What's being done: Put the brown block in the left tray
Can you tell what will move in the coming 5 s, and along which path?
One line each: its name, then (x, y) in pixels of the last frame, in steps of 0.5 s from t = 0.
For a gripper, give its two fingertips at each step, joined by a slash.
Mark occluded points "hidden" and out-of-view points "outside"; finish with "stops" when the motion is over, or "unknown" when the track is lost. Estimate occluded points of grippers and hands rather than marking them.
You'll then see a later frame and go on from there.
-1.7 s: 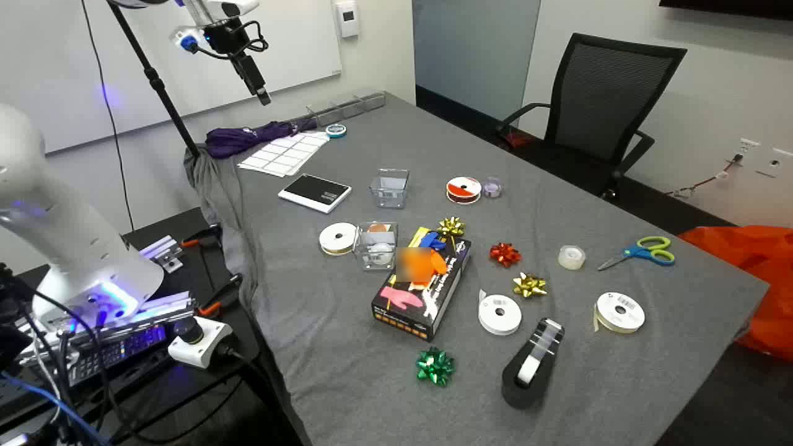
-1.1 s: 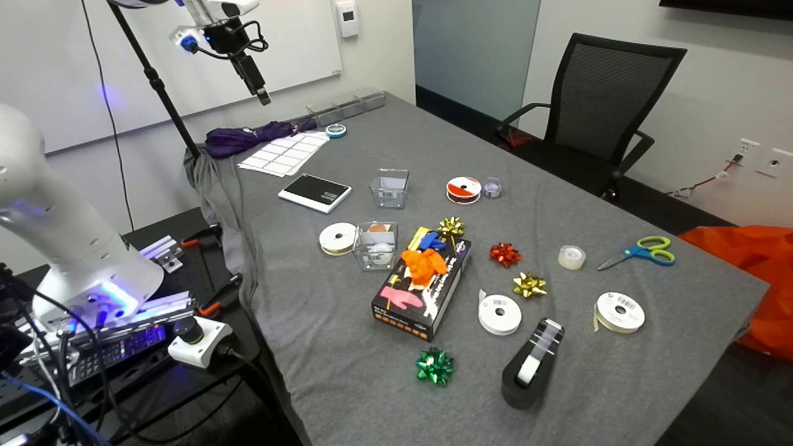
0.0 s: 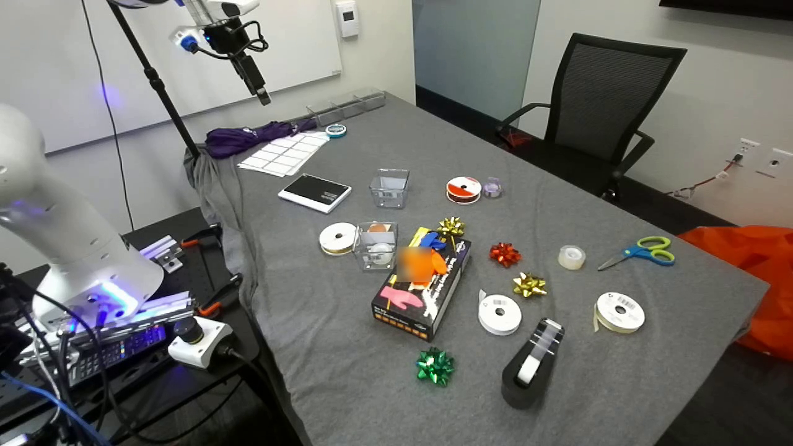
gripper: (268, 101)/(257, 92) (275, 100)/(261, 93) (300, 105)/(277, 101) (322, 128)/(289, 126) (331, 130)/(296, 129) (330, 134)/(295, 131) (348, 149)/(313, 142) (378, 166)/(344, 161) (400, 200)/(367, 196) (401, 219)/(368, 216) (395, 219)/(363, 216)

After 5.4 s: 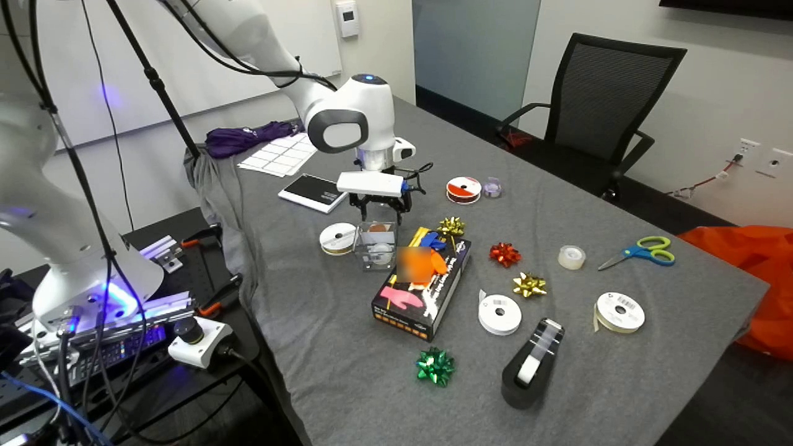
brown block: (378, 233) (378, 233) (378, 233) (378, 233) (378, 233) (378, 231) (372, 218) (363, 194) (370, 180) (376, 166) (383, 177)
gripper: (399, 222)/(366, 219) (402, 229)/(370, 226) (401, 228)/(368, 225) (394, 233)/(362, 228) (388, 233)/(370, 229) (389, 233)/(370, 229) (383, 221)/(365, 217) (376, 195)/(358, 191) (371, 170)/(354, 165) (383, 159)/(367, 154) (397, 174)/(382, 169)

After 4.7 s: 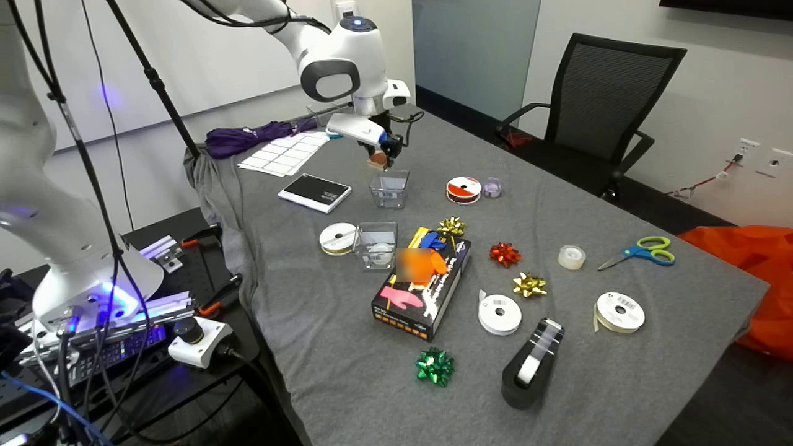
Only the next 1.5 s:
brown block: (378, 161) (385, 185) (388, 194) (389, 194)
gripper: (389, 163)/(373, 158) (398, 180)/(383, 174) (404, 182)/(380, 173) (404, 177)/(378, 169)

